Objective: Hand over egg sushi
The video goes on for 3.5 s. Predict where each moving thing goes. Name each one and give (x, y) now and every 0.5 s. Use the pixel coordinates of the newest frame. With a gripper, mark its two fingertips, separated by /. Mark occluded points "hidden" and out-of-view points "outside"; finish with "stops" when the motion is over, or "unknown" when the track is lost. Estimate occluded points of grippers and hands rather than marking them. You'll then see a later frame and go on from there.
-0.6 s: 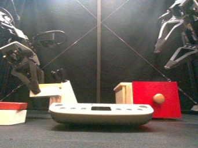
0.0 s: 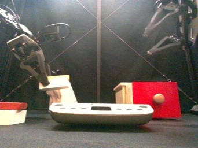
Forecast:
wooden egg sushi toy: (54, 83) (68, 60) (81, 37) (85, 31) (85, 32) (86, 33) (86, 34) (86, 36)
left gripper: (46, 85)/(49, 81) (60, 61)/(59, 62) (74, 37)/(70, 42) (79, 31)/(73, 38) (79, 31)/(73, 38) (79, 32)/(74, 39) (78, 30)/(71, 40) (77, 28)/(69, 41)
right gripper: (144, 36)/(148, 53) (127, 26)/(132, 44) (110, 16)/(115, 34) (99, 12)/(104, 30) (91, 22)/(98, 37) (88, 24)/(94, 36) (88, 26)/(94, 36) (88, 27)/(94, 37)

